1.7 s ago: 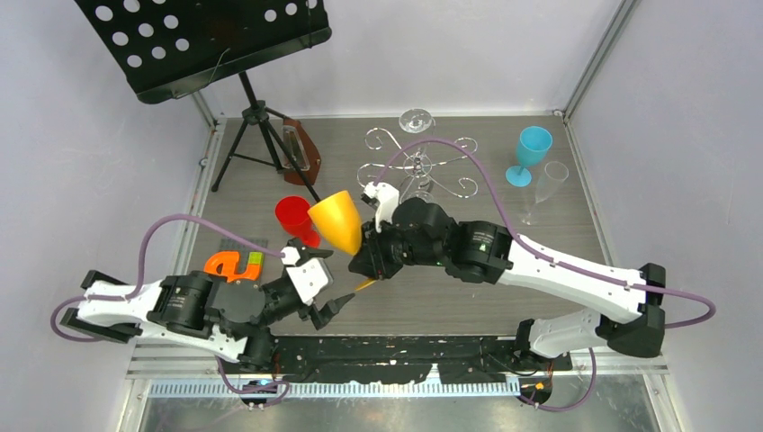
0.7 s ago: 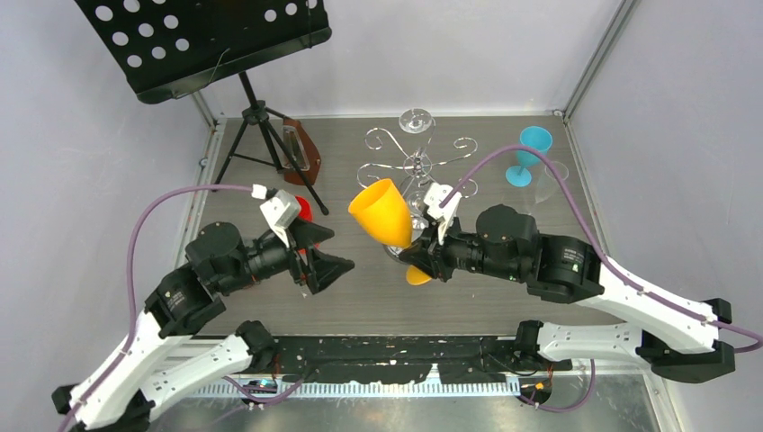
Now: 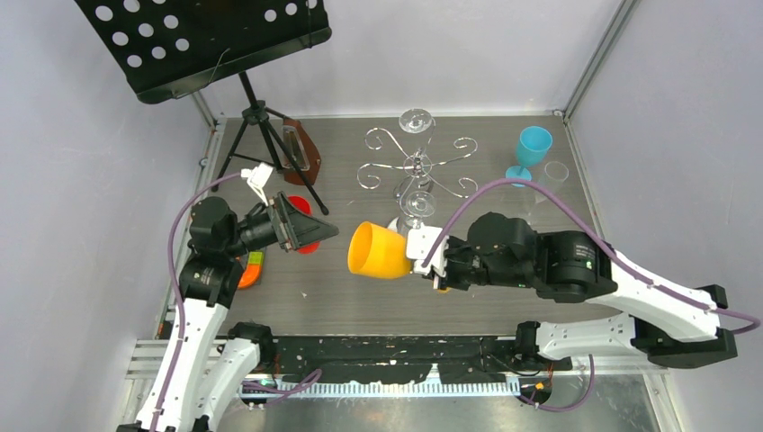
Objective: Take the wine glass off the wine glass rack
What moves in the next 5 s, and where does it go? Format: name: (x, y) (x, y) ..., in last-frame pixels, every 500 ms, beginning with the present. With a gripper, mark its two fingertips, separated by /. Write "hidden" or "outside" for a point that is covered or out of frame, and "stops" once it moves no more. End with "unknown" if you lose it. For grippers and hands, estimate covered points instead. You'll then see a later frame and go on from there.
orange plastic goblet: (391, 254) (390, 255) (388, 256) (382, 257) (363, 255) (355, 254) (348, 258) (331, 266) (303, 268) (287, 261) (286, 256)
robot's left gripper: (331, 229)/(337, 228) (332, 240)/(336, 241) (331, 244)/(335, 247) (331, 245)/(335, 247) (331, 247)/(334, 249) (333, 250)/(334, 251) (332, 254)/(332, 254) (315, 262)/(315, 262) (281, 270)/(281, 270) (263, 260)/(263, 260) (266, 254)/(267, 254)
robot's right gripper: (419, 266)/(419, 261) (407, 257)/(407, 253) (412, 261)/(413, 256) (415, 262)/(415, 257) (393, 258)/(393, 253) (386, 254)/(387, 249) (385, 258)/(387, 239) (408, 263)/(416, 229) (409, 259)/(427, 222) (404, 274)/(423, 240) (409, 283)/(429, 251)

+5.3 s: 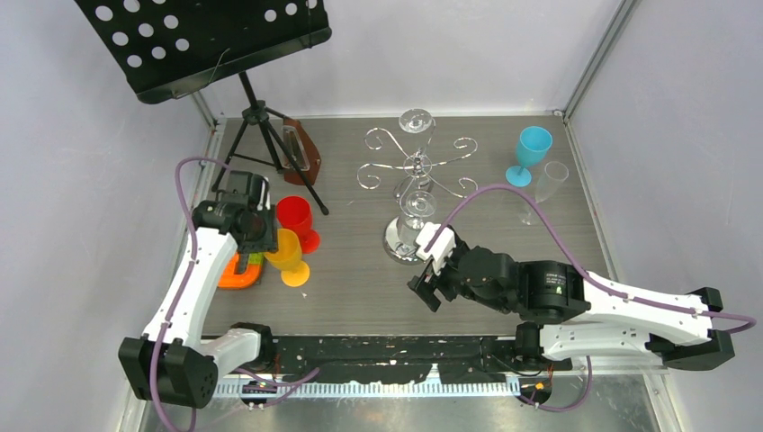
clear wine glass: (415, 147) (415, 147) (415, 147) (415, 147) hidden hidden hidden (411, 148) (399, 153) (373, 169) (354, 184)
chrome wine glass rack: (414, 193) (414, 193) (414, 193) (414, 193) (414, 193) (414, 193) (414, 194) (415, 196) (412, 197) (403, 198) (395, 200)
clear wine glass: (416, 218) (416, 218) (416, 218) (416, 218) (416, 218) (416, 218) (418, 219) (421, 220) (430, 222) (441, 220) (444, 214)
robot's left gripper: (259, 251)/(273, 250) (246, 236)/(268, 234) (270, 227)/(297, 231) (279, 234)/(312, 247) (278, 238)/(311, 251) stops
robot's right gripper: (410, 283)/(430, 251) (418, 258)/(443, 226) (425, 191)/(460, 175) (397, 168)/(427, 159) (401, 156)/(425, 151) (404, 151)/(426, 148) (409, 157)/(426, 153) (417, 155)/(426, 153) (414, 159)/(422, 156) (398, 173)/(402, 169) (392, 179)/(395, 174)

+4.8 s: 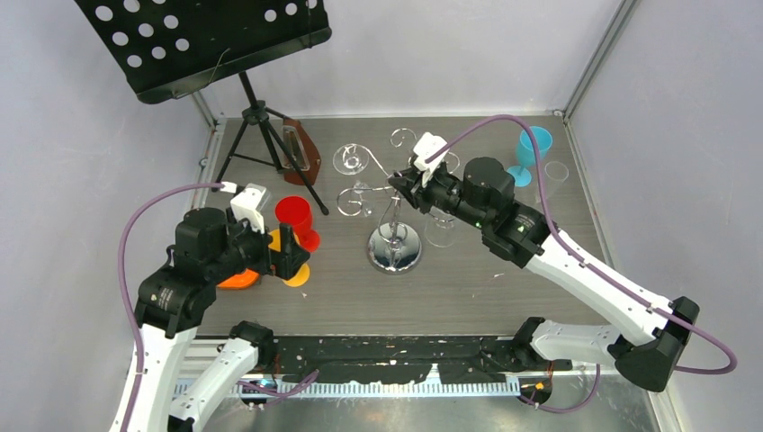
clear wine glass: (356, 183) (349, 187) (346, 190) (346, 190) (346, 190) (346, 190) (346, 190) (344, 191) (342, 191) (339, 187) (339, 183)
clear wine glass: (442, 217) (446, 207) (446, 202) stops
robot's left gripper: (275, 240)/(309, 252) (285, 240)/(316, 253) (285, 237)/(316, 251) (286, 233)/(317, 244) (290, 211)/(321, 218) (314, 189)/(339, 185) (327, 182)/(347, 170) (335, 176)/(346, 166) (339, 173)/(344, 168) (343, 169)/(343, 168) (342, 168)/(342, 167)
robot's right gripper: (391, 180)/(395, 175) (386, 177)/(388, 172) (384, 179)/(387, 170) (390, 178)/(398, 155) (410, 163)/(433, 129) (451, 181)/(483, 150) (468, 197)/(500, 170) (469, 203)/(501, 177) (466, 206)/(497, 180) stops

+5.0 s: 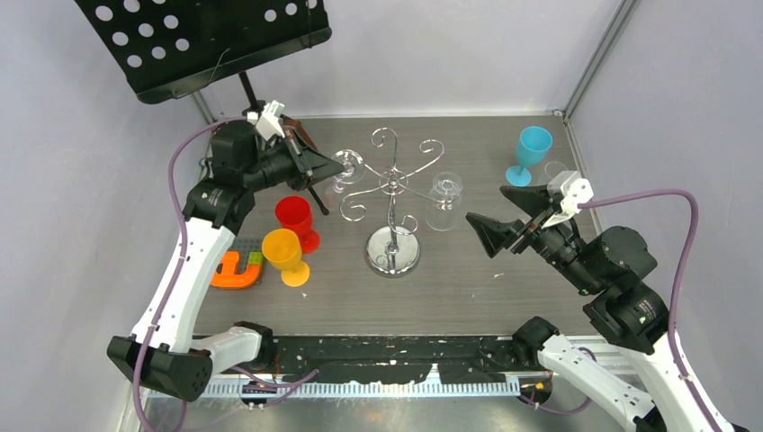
clear wine glass: (339, 183) (335, 179) (337, 170) (344, 169) (347, 179) (332, 194) (319, 219) (334, 251) (349, 270) (363, 272) (374, 272)
robot's left gripper: (342, 167)/(342, 167) (338, 163)/(338, 163) (336, 153)/(336, 153) (346, 151)/(346, 151) (354, 165)/(355, 165) (335, 186)/(335, 186) (323, 213)/(323, 214) (336, 268)/(336, 268) (354, 292)/(354, 292) (368, 314)/(368, 315) (385, 333)/(385, 333)
robot's right gripper: (467, 211)/(499, 186) (467, 211)/(498, 186) (467, 211)/(498, 186) (469, 211)/(500, 186) (470, 212)/(502, 187) (465, 215)/(494, 190) (462, 212)/(491, 187) (455, 230)/(478, 206) (429, 274)/(445, 252) (407, 290)/(425, 279) (391, 296)/(408, 289)

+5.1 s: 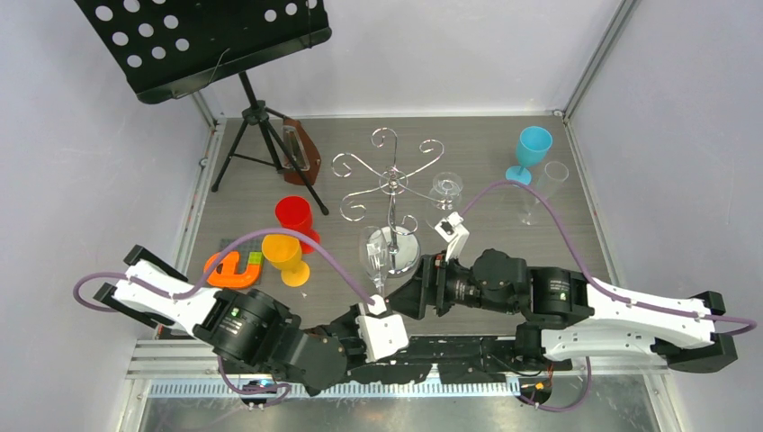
clear wine glass: (377, 272) (378, 273) (377, 276) (376, 276) (387, 278) (397, 280) (402, 272) (403, 278) (399, 281) (393, 282) (387, 282)
robot's left gripper: (387, 335)/(387, 335) (390, 337)/(390, 338) (390, 344)/(390, 344) (384, 340)/(389, 354) (373, 321)/(387, 358) (364, 300)/(385, 337) (351, 278)/(372, 303) (336, 267)/(355, 280) (338, 273)/(355, 275) (341, 276)/(356, 277) (345, 279)/(356, 279)
robot's right gripper: (384, 301)/(402, 294) (372, 310)/(386, 305) (375, 312)/(377, 311) (377, 314)/(378, 313) (391, 309)/(392, 308) (408, 302)/(409, 300) (426, 280)/(427, 278) (434, 280)/(435, 278) (431, 281)/(432, 280) (421, 279)/(422, 277) (413, 279)/(414, 277)

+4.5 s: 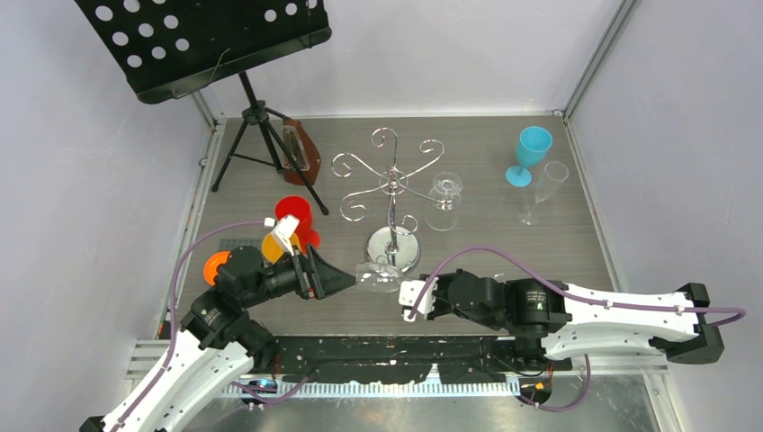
clear wine glass: (392, 282) (387, 282) (381, 282) (377, 282) (368, 283) (349, 280) (321, 270) (319, 253) (319, 245) stops
robot's left gripper: (341, 276)/(356, 277) (346, 280)/(355, 280) (351, 282)/(352, 282) (349, 281)/(349, 281) (338, 278)/(339, 278) (316, 271)/(316, 271) (295, 258)/(295, 258) (299, 235)/(300, 235) (303, 230)/(303, 230) (300, 227)/(300, 227) (298, 225)/(305, 227)
robot's right gripper: (421, 278)/(421, 276) (413, 279)/(413, 277) (410, 279)/(410, 277) (408, 278)/(409, 276) (403, 281)/(406, 268) (409, 283)/(416, 260) (408, 284)/(415, 261) (413, 286)/(422, 262) stops

